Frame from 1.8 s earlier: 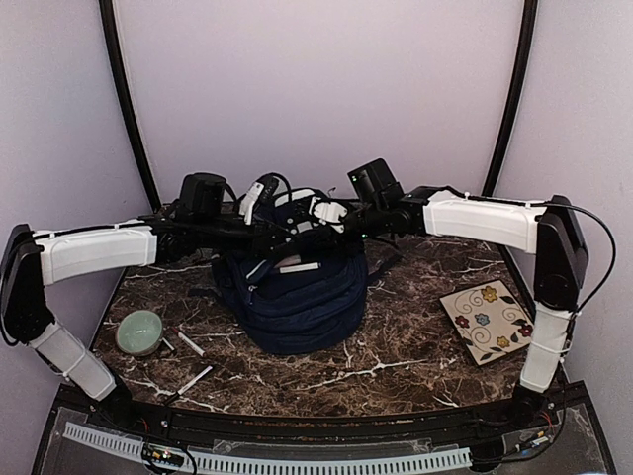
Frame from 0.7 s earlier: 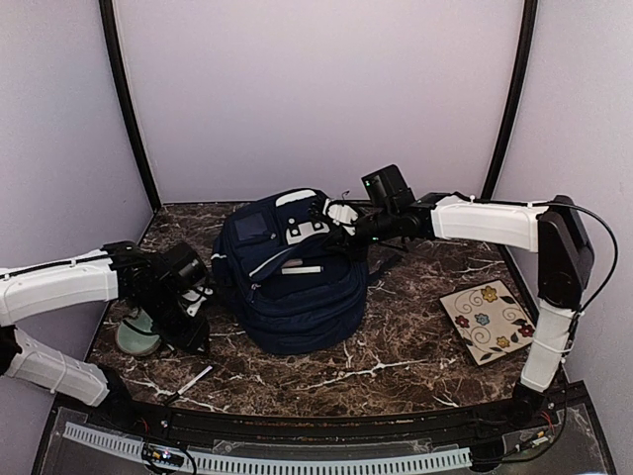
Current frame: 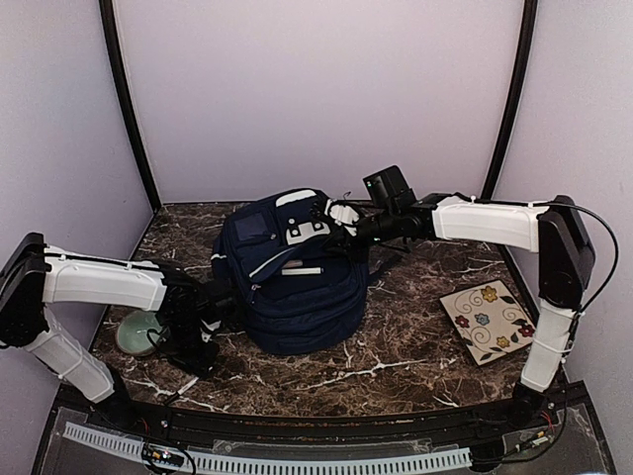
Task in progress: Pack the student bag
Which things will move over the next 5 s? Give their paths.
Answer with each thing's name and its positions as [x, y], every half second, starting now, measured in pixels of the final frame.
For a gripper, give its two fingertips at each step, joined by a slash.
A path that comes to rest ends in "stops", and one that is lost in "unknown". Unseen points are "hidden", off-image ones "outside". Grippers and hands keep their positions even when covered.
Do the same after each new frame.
white marker with black cap: [189, 384] [206, 389] [258, 386] [291, 376] [294, 370] [296, 368] [311, 347] [345, 298] hidden hidden hidden
left gripper: [201, 377]/[213, 369] [214, 382]/[224, 378] [263, 382]/[271, 379] [291, 379]/[298, 375] [283, 379]/[289, 375] [276, 381]/[281, 376] [285, 364]/[289, 358] [311, 316]/[310, 309] [300, 301]/[300, 293] [287, 302]/[287, 294] [284, 298]/[284, 290]

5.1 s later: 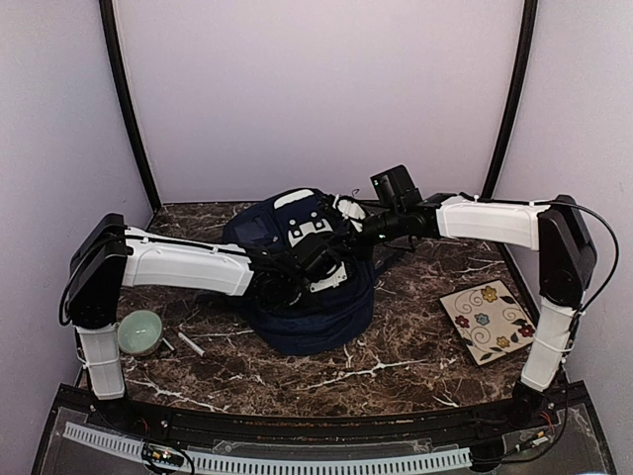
white marker with red cap: [188, 341] [188, 341] [188, 341] [188, 341] [188, 341] [189, 341] [197, 338] [235, 363] [257, 377] [254, 375] [256, 366]
left gripper: [283, 296]/[283, 288] [285, 304]/[285, 291] [261, 320]/[270, 311] [194, 314]/[208, 311] [175, 331]/[197, 324] [175, 342]/[198, 333] [188, 341]/[203, 336] [230, 371]/[242, 370] [250, 384]/[261, 385] [247, 379]/[257, 380] [249, 369]/[258, 369]

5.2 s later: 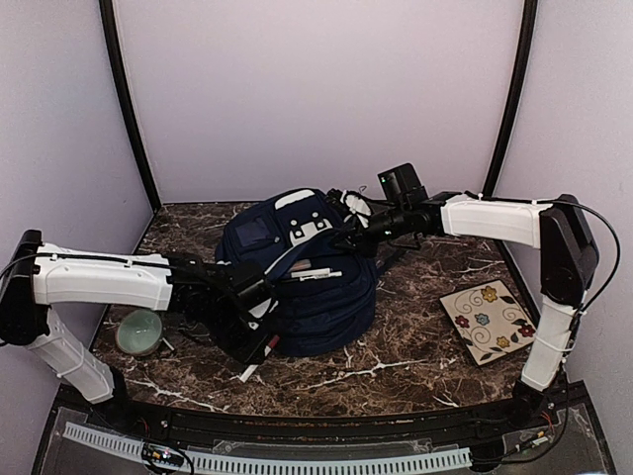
white marker with red cap: [259, 358] [316, 299] hidden hidden hidden hidden [306, 278] stops
left gripper: [253, 362]/[261, 360] [294, 316]/[295, 308] [296, 309]/[296, 301] [293, 302]/[293, 294] [290, 292]/[290, 283] [279, 303]/[281, 293] [257, 322]/[265, 312] [202, 330]/[218, 325] [182, 339]/[199, 337] [167, 350]/[183, 349] [159, 355]/[175, 356]

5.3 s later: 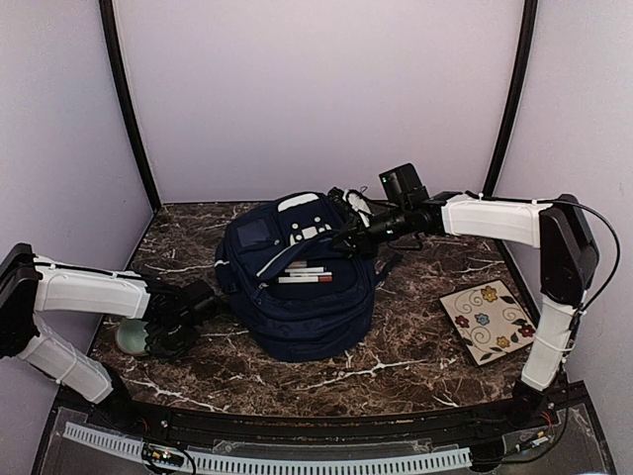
white marker with blue cap: hidden hidden hidden hidden [214, 373] [214, 373] [223, 362] [250, 332] hidden hidden hidden
left gripper: [158, 355]/[174, 356] [160, 354]/[170, 355] [184, 367]/[195, 368] [199, 379]/[214, 378] [203, 378]/[220, 376] [204, 364]/[216, 362] [217, 351]/[226, 350] [257, 320]/[264, 318] [298, 308]/[300, 303] [312, 304]/[312, 296] [300, 305]/[300, 297]

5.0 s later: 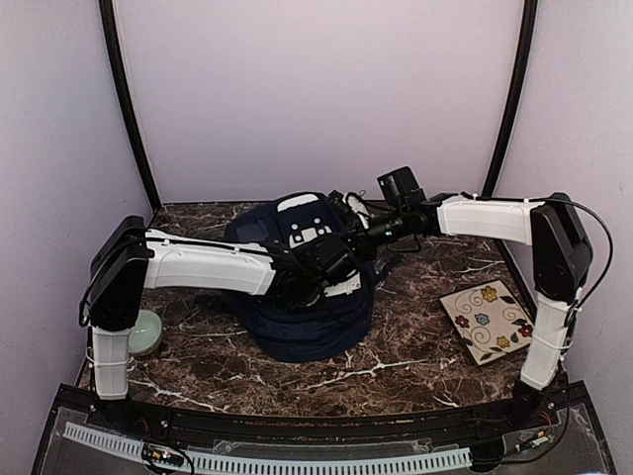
navy blue backpack: [298, 277] [298, 277] [299, 277] [303, 278] [321, 277] [336, 274] [336, 274] [336, 274] [337, 272] [338, 269] [341, 265]
white marker with blue cap: hidden hidden hidden [317, 277] [348, 279] [374, 278] hidden hidden hidden hidden hidden
left gripper: [301, 306]/[301, 298] [298, 302]/[298, 293] [284, 303]/[289, 293] [250, 300]/[260, 290] [260, 311]/[267, 302] [287, 324]/[292, 316] [322, 326]/[326, 317] [345, 327]/[348, 319] [352, 320]/[354, 313] [356, 306]/[357, 300] [360, 292]/[361, 286]
right gripper: [331, 241]/[332, 247] [332, 241]/[333, 247] [334, 243]/[335, 249] [341, 247]/[342, 253] [372, 244]/[374, 250] [401, 241]/[404, 246] [399, 266]/[404, 272] [395, 280]/[400, 286] [397, 273]/[401, 279] [398, 265]/[402, 271] [384, 271]/[389, 279]

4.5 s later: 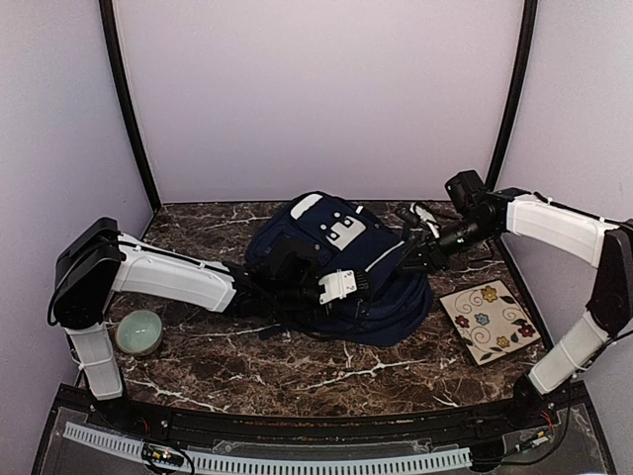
left gripper: [356, 307]/[357, 301] [360, 293]/[361, 287] [362, 285]/[363, 279] [362, 283]/[363, 277] [362, 281]/[363, 275] [362, 279]/[363, 273] [362, 278]/[363, 272] [361, 280]/[362, 274] [360, 283]/[361, 277] [354, 292]/[355, 286] [322, 296]/[323, 290]
right gripper: [399, 265]/[403, 270] [385, 271]/[390, 278] [377, 274]/[384, 282] [377, 271]/[383, 279] [380, 266]/[386, 273] [381, 268]/[387, 275] [379, 271]/[386, 277] [380, 272]/[386, 277] [383, 273]/[388, 278] [403, 274]/[407, 278] [392, 279]/[396, 283]

